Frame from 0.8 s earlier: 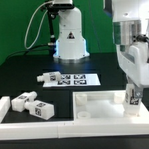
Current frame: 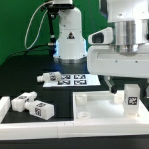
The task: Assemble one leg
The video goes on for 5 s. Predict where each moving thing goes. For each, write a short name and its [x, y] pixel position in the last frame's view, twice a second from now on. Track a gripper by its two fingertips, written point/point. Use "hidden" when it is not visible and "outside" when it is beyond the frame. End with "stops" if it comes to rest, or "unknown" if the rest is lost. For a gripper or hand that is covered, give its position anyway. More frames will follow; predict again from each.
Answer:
gripper: [117, 93]/[144, 96] [122, 94]/outside [127, 95]/[139, 96] [129, 94]/[134, 98] [130, 92]/[139, 99] [119, 93]/[145, 95] [120, 98]/[148, 97] [125, 97]/[138, 98] [128, 95]/[135, 99] [127, 94]/[136, 101] [121, 95]/[145, 100]

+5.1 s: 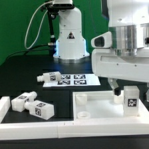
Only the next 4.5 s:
white square tabletop: [109, 106] [109, 106] [109, 106] [109, 106] [109, 106] [109, 106] [109, 106] [109, 106] [107, 105] [106, 104]
gripper: [120, 95]/[145, 100] [122, 95]/[146, 96] [126, 96]/[138, 98] [129, 95]/[133, 99] [129, 94]/[136, 100] [124, 94]/[146, 99] [119, 96]/[148, 97] [125, 97]/[137, 98] [127, 95]/[133, 99] [132, 96]/[130, 100]

